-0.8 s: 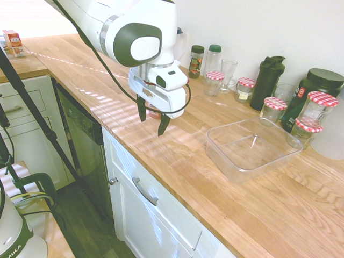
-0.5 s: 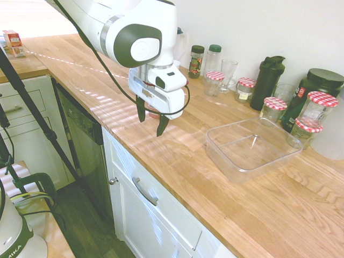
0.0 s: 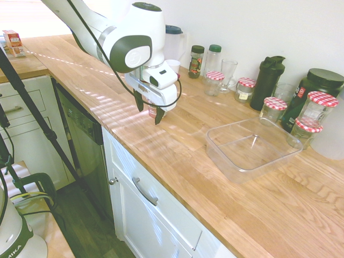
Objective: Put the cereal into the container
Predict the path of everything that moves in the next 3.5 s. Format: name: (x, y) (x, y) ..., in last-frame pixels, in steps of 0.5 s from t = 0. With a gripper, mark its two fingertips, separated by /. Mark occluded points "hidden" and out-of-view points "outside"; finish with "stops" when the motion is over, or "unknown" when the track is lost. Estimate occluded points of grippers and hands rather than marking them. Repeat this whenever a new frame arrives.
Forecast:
small printed cereal can: (156, 106) (159, 104) (162, 102) (183, 98) (205, 93) (230, 98) (249, 133) (252, 145)
gripper: (158, 121)/(143, 109) (167, 107)/(151, 97) (171, 106)/(155, 97) (171, 106)/(156, 98) (186, 92)/(171, 83) (241, 100)/(222, 89) (261, 144)/(244, 130) (261, 155)/(246, 141)

